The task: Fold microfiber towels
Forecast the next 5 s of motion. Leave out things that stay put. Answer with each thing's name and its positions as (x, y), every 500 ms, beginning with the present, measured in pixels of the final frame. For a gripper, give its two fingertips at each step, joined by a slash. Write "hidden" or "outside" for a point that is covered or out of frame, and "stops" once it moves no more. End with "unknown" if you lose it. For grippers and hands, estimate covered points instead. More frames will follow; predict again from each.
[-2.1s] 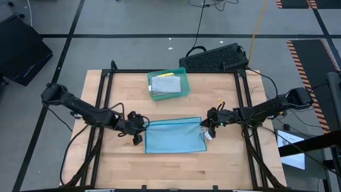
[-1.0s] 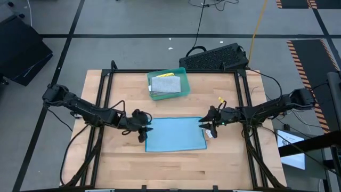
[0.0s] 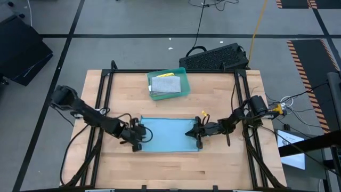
robot's left gripper: (145, 135)/(145, 138) (146, 133)/(147, 136) (146, 143)/(147, 148) (139, 145)/(139, 153) (139, 148)/(139, 149) (151, 149)/(151, 150) (154, 150)/(154, 151) (155, 151)/(155, 152) (155, 146)/(154, 152) (144, 140)/(143, 150) (142, 137)/(141, 143)
robot's right gripper: (185, 134)/(185, 134) (184, 135)/(184, 135) (188, 137)/(188, 137) (187, 137)/(187, 137) (184, 134)/(184, 134) (165, 147)/(165, 142) (156, 156)/(157, 149) (155, 151)/(156, 149) (159, 152)/(159, 152) stops

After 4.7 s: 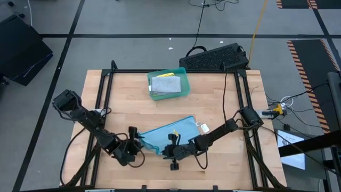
robot's left gripper: (144, 138)/(144, 146) (141, 135)/(141, 141) (142, 138)/(142, 138) (143, 139)/(143, 139) (143, 140)/(143, 140) (148, 140)/(148, 140) (151, 134)/(151, 135) (157, 129)/(157, 129) (158, 127)/(158, 128) (160, 120)/(160, 120) (160, 122)/(161, 122)
robot's right gripper: (161, 153)/(161, 153) (161, 153)/(161, 153) (161, 153)/(161, 152) (159, 156)/(160, 149) (157, 160)/(158, 152) (155, 169)/(155, 161) (156, 167)/(155, 159) (155, 162)/(156, 152) (158, 158)/(160, 149) (155, 155)/(158, 144) (156, 151)/(158, 142)

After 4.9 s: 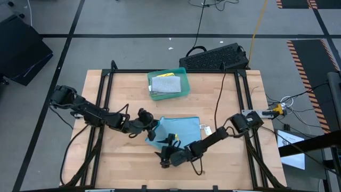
light blue microfiber towel: (176, 134) (176, 135) (176, 135) (172, 134) (175, 129) (176, 128) (176, 128) (176, 128) (173, 136) (169, 144) (170, 142)
robot's left gripper: (161, 122)/(161, 122) (158, 125)/(158, 126) (157, 131)/(157, 132) (153, 143)/(153, 143) (152, 141)/(152, 141) (155, 138)/(155, 138) (155, 138)/(155, 138) (155, 138)/(155, 138) (153, 152)/(153, 153) (156, 172)/(156, 172) (158, 154)/(158, 154)
robot's right gripper: (155, 151)/(157, 142) (165, 162)/(166, 155) (186, 141)/(187, 137) (185, 130)/(186, 130) (185, 123)/(185, 122) (170, 159)/(170, 152) (161, 160)/(161, 153) (160, 158)/(160, 154) (170, 166)/(170, 166) (180, 176)/(179, 175) (184, 149)/(184, 149)

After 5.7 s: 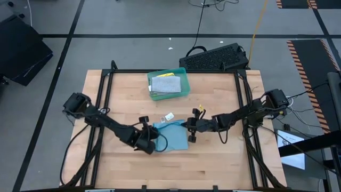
light blue microfiber towel: (170, 136) (169, 135) (168, 134) (167, 132) (166, 130) (166, 130) (167, 132) (169, 135) (169, 136) (166, 135) (165, 135)
robot's left gripper: (156, 128)/(156, 129) (156, 123)/(156, 124) (156, 115)/(158, 120) (159, 122)/(160, 125) (154, 118)/(154, 120) (165, 137)/(165, 138) (158, 145)/(158, 146) (153, 141)/(153, 142) (154, 143)/(154, 144) (149, 134)/(149, 135) (144, 138)/(147, 141)
robot's right gripper: (181, 125)/(181, 125) (180, 123)/(181, 120) (181, 127)/(182, 122) (175, 131)/(175, 128) (175, 129)/(175, 129) (175, 128)/(175, 127) (171, 137)/(171, 136) (174, 144)/(174, 143) (175, 149)/(175, 148) (171, 142)/(171, 141) (170, 135)/(170, 130)

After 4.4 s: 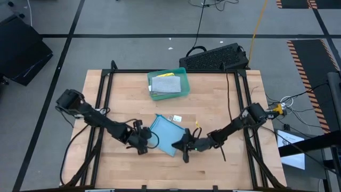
robot's left gripper: (149, 136)/(149, 138) (146, 139)/(148, 141) (141, 135)/(148, 139) (146, 136)/(146, 136) (142, 130)/(142, 130) (142, 124)/(142, 124) (146, 123)/(146, 123) (147, 123)/(147, 123) (148, 122)/(147, 123) (149, 117)/(149, 117) (149, 124)/(149, 125)
robot's right gripper: (172, 146)/(172, 145) (170, 135)/(170, 131) (169, 130)/(170, 126) (161, 119)/(161, 115) (160, 118)/(160, 112) (161, 115)/(163, 108) (165, 116)/(170, 109) (167, 119)/(172, 113) (170, 121)/(171, 120) (171, 118)/(171, 118) (169, 126)/(169, 126)

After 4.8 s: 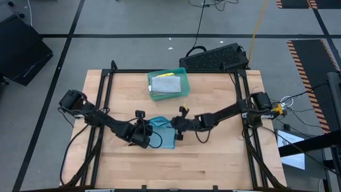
light blue microfiber towel: (160, 133) (161, 140) (161, 147) (161, 152) (163, 154) (163, 155) (163, 155) (163, 155) (163, 155) (166, 152) (168, 148)
robot's left gripper: (150, 120)/(150, 121) (149, 133)/(149, 134) (150, 138)/(150, 139) (149, 150)/(149, 150) (150, 155)/(150, 160) (156, 151)/(156, 157) (159, 156)/(159, 162) (162, 155)/(162, 162) (167, 155)/(167, 166) (167, 155)/(167, 157) (168, 149)/(168, 150)
robot's right gripper: (170, 121)/(170, 121) (169, 136)/(169, 135) (170, 142)/(170, 142) (172, 152)/(172, 152) (174, 158)/(173, 154) (177, 163)/(174, 154) (180, 165)/(178, 158) (181, 166)/(178, 155) (179, 165)/(177, 152) (178, 165)/(177, 152) (178, 162)/(177, 150)

